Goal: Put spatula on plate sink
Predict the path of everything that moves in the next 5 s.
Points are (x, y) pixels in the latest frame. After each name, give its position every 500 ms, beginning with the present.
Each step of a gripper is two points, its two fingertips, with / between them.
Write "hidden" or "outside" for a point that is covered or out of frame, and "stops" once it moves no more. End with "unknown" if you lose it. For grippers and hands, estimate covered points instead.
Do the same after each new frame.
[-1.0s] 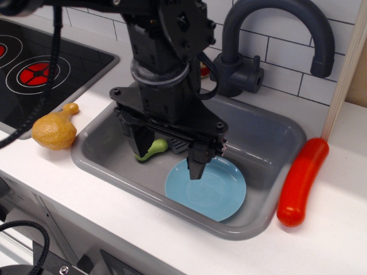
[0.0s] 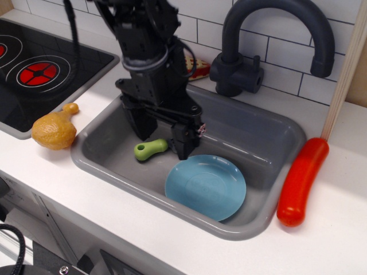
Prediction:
green-handled spatula: (166, 144) (166, 144) (166, 144) (166, 144) (163, 146) (163, 138) (164, 125) (176, 143) (197, 170) (199, 170) (201, 181)
black robot gripper: (143, 140)/(183, 159) (140, 137)/(172, 158) (138, 135)/(167, 155) (145, 137)/(173, 157) (148, 140)/(175, 158) (156, 137)/(176, 149) (159, 127)/(178, 136) (170, 144)/(191, 154) (190, 172)/(213, 183) (187, 168)/(216, 179) (181, 158)/(225, 172)

